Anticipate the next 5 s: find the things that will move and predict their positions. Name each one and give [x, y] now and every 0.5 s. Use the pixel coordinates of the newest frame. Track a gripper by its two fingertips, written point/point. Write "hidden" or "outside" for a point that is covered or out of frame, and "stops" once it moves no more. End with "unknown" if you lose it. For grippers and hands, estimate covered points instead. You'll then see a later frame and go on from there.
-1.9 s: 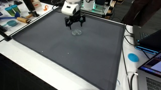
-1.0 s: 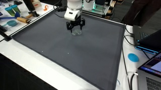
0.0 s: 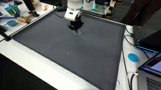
gripper: [76, 32]/[76, 32] [76, 32]/[76, 32] [74, 32]/[78, 31] [71, 32]/[80, 30] [70, 31]/[79, 28] [70, 25]/[81, 23] [76, 21]/[89, 21] [80, 23]/[92, 25] [79, 25]/[91, 29] [79, 27]/[90, 31] [78, 28]/[89, 33]

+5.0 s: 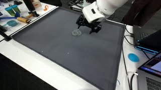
gripper: [78, 28]/[89, 33] [77, 28]/[87, 33] [73, 28]/[84, 34] [64, 26]/[75, 32] [59, 26]/[66, 30] [56, 27]/[58, 29] [57, 28]/[60, 27] [59, 26]/[62, 24] [60, 24]/[65, 21] [62, 23]/[67, 20] [63, 23]/[70, 21]

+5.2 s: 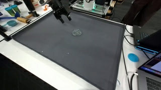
gripper: [64, 23]/[70, 21] [65, 21]/[73, 18] [65, 16]/[75, 15] [66, 13]/[79, 12] [66, 13]/[79, 12] [69, 17]/[79, 19] [72, 23]/[79, 27] [74, 24]/[79, 30] [75, 26]/[80, 32] [76, 30]/[79, 34] [77, 31]/[78, 32]

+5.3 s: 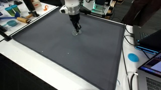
gripper: [77, 32]/[78, 32] [77, 32]/[77, 32] [76, 30]/[79, 33] [74, 28]/[79, 33] [72, 25]/[78, 30] [67, 18]/[72, 22] [62, 13]/[66, 16] [59, 13]/[62, 16] [58, 16]/[60, 19] [57, 18]/[60, 21] [56, 19]/[59, 22]

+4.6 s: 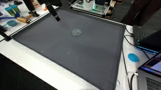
gripper: [57, 18]/[59, 21] [56, 20]/[58, 22] [55, 21]/[59, 24] [58, 25]/[65, 28] [62, 28]/[73, 31] [67, 29]/[79, 32] [72, 28]/[84, 31] [76, 25]/[88, 28] [78, 23]/[89, 26] [78, 22]/[89, 25] [77, 20]/[89, 24]

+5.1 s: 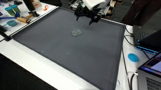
gripper: [77, 20]/[89, 24] [73, 17]/[85, 22] [70, 17]/[82, 21] [66, 15]/[78, 19] [65, 9]/[77, 14] [65, 5]/[77, 10] [66, 6]/[78, 11] [69, 15]/[80, 19] [69, 21]/[81, 23] [69, 22]/[81, 23] [70, 25]/[81, 23]

